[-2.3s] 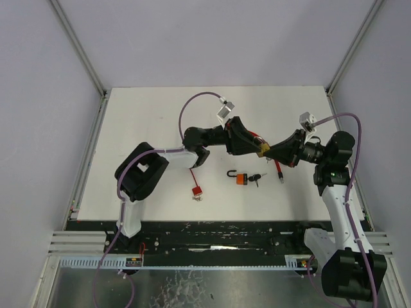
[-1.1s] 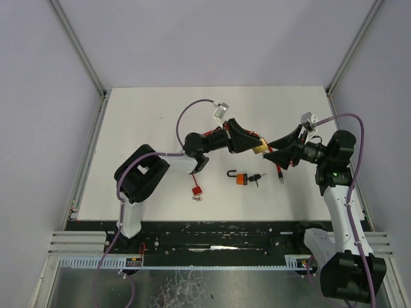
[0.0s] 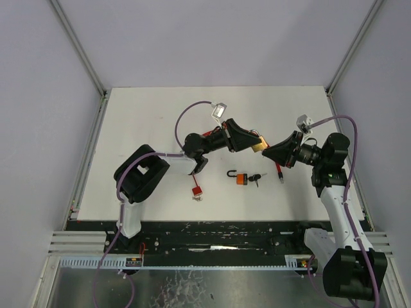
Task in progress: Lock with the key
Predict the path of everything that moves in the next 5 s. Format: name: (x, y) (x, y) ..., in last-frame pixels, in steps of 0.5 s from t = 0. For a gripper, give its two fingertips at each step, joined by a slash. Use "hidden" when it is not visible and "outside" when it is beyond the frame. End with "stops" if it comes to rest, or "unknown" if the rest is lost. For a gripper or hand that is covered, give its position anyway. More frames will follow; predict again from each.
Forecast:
brass padlock: (258, 142) (259, 140) (254, 138) (246, 132) (246, 137) (248, 139) (250, 140) (254, 138) (253, 144) (255, 151) (257, 154)
small silver key: (265, 152) (266, 151) (261, 148) (253, 141) (254, 145) (256, 147) (257, 149) (261, 148) (257, 154) (258, 161) (259, 164)
robot's left gripper: (260, 136)/(260, 137) (261, 134)/(261, 135) (256, 132)/(256, 132) (246, 128)/(247, 126) (247, 134)/(248, 133) (250, 137)/(252, 135) (251, 137)/(253, 136) (257, 133)/(258, 133) (255, 139)/(255, 141) (259, 147)/(258, 150) (262, 151)/(261, 154)
robot's right gripper: (263, 152)/(264, 150) (265, 148)/(265, 148) (268, 151)/(274, 142) (262, 159)/(269, 139) (263, 153)/(265, 145) (260, 156)/(262, 147) (262, 157)/(265, 147) (268, 157)/(273, 145) (265, 157)/(269, 146) (258, 161)/(261, 150) (255, 161)/(256, 156)

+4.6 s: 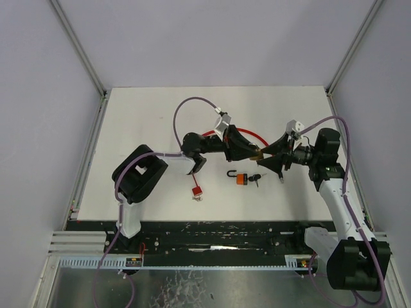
brass padlock: (256, 151) (257, 154) (258, 153) (260, 151) (258, 147) (254, 141) (251, 136) (251, 134) (252, 134) stops
small silver key: (258, 162) (259, 164) (261, 163) (262, 162) (261, 158) (258, 153) (256, 147) stops
robot's left gripper: (259, 148)/(259, 151) (262, 151)/(261, 154) (263, 145)/(262, 151) (263, 143)/(261, 151) (264, 148)/(263, 150) (253, 135)/(253, 137) (252, 132)/(251, 133) (254, 131)/(253, 132) (254, 131)/(254, 132) (255, 132)/(255, 133) (256, 135)/(256, 136)
robot's right gripper: (257, 161)/(260, 151) (255, 161)/(256, 156) (256, 160)/(256, 158) (259, 158)/(259, 156) (259, 157)/(259, 154) (266, 158)/(270, 142) (261, 154)/(264, 144) (260, 148)/(262, 143) (258, 147)/(258, 147) stops

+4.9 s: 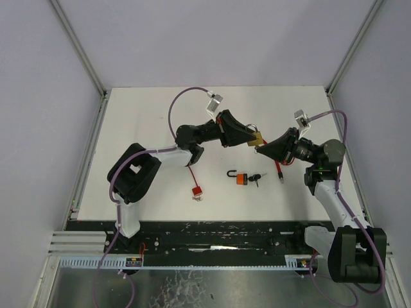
small silver key: (258, 147) (258, 146) (261, 144) (259, 141) (255, 139) (253, 139) (256, 143) stops
robot's left gripper: (256, 134)/(256, 136) (257, 132)/(257, 133) (258, 131)/(258, 132) (257, 131)/(257, 132) (248, 125)/(248, 124) (248, 130)/(250, 129) (249, 133)/(251, 132) (253, 136)/(255, 135) (254, 136)/(255, 135) (253, 136)/(255, 135) (248, 127)/(248, 128)
robot's right gripper: (257, 148)/(257, 148) (259, 146)/(259, 146) (261, 143)/(261, 143) (261, 144)/(264, 140) (264, 151)/(270, 137) (265, 154)/(272, 140) (259, 157)/(263, 148) (257, 153)/(260, 145) (257, 148)/(259, 145) (257, 148)/(259, 145) (258, 154)/(266, 139)

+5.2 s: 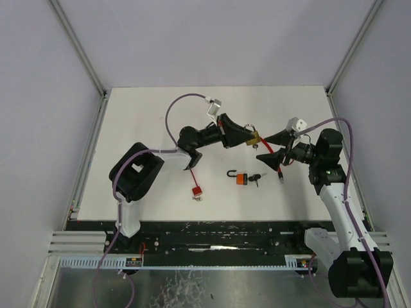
brass padlock: (252, 135) (255, 147) (255, 150) (254, 151) (255, 151) (255, 151) (255, 151) (255, 152) (256, 152) (254, 150) (253, 148)
small silver key: (255, 146) (256, 158) (256, 160) (256, 162) (257, 162) (257, 162) (257, 162) (258, 162) (258, 162) (257, 160) (255, 158)
robot's left gripper: (254, 132)/(254, 133) (258, 145)/(257, 147) (259, 147)/(259, 149) (257, 138)/(255, 148) (255, 140)/(253, 150) (258, 145)/(255, 153) (258, 145)/(255, 152) (258, 145)/(256, 153) (259, 149)/(259, 152) (257, 146)/(256, 149) (257, 145)/(256, 147)
robot's right gripper: (257, 155)/(264, 139) (256, 154)/(258, 147) (254, 155)/(255, 152) (254, 158)/(254, 155) (255, 157)/(255, 154) (255, 157)/(255, 154) (255, 157)/(255, 154) (255, 157)/(256, 154) (256, 157)/(256, 154) (256, 158)/(257, 151) (256, 154)/(257, 150)

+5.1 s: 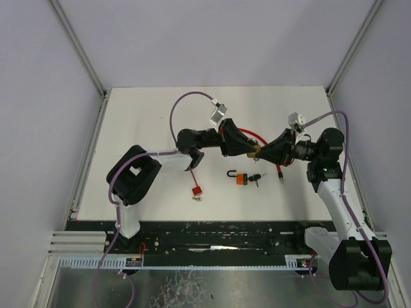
brass padlock: (253, 148) (253, 148) (254, 148) (251, 143) (242, 127) (237, 109) (241, 118) (241, 119) (242, 120) (246, 125) (249, 128)
small silver key: (256, 158) (256, 159) (257, 159) (254, 154) (247, 138) (244, 116) (250, 125) (249, 126) (249, 129) (251, 136) (254, 139)
robot's left gripper: (257, 145)/(256, 147) (261, 144)/(259, 148) (260, 145)/(258, 149) (260, 146)/(259, 148) (235, 108)/(234, 107) (238, 105)/(238, 102) (243, 116)/(243, 113) (242, 117)/(243, 114) (240, 110)/(240, 110) (252, 124)/(251, 126) (252, 124)/(252, 126)
robot's right gripper: (256, 153)/(257, 151) (256, 152)/(256, 152) (257, 152)/(257, 152) (258, 152)/(258, 151) (265, 142)/(272, 113) (260, 133)/(261, 120) (254, 137)/(256, 127) (254, 134)/(256, 125) (258, 134)/(267, 116) (257, 138)/(261, 129) (253, 139)/(255, 133)

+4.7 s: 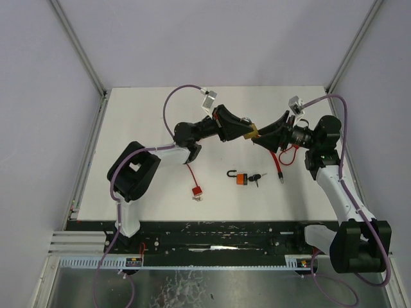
brass padlock: (249, 128) (249, 128) (241, 125) (232, 119) (254, 136) (266, 146) (265, 144) (265, 142) stops
small silver key: (254, 139) (254, 139) (248, 140) (270, 135) (295, 162) (305, 179) (304, 182) (303, 184) stops
robot's left gripper: (252, 124)/(252, 126) (253, 124)/(253, 126) (245, 124)/(245, 126) (229, 110)/(230, 113) (256, 131)/(256, 133) (271, 146)/(271, 148) (262, 140)/(263, 141) (264, 133)/(266, 133) (264, 139)/(266, 139) (266, 139)/(269, 139) (268, 138)/(270, 137)
robot's right gripper: (254, 139)/(257, 131) (251, 139)/(252, 136) (249, 140)/(249, 140) (262, 136)/(262, 136) (305, 165)/(305, 165) (301, 176)/(310, 173) (275, 155)/(289, 136) (267, 152)/(281, 134) (262, 152)/(275, 136) (259, 151)/(269, 140) (260, 149)/(268, 140)

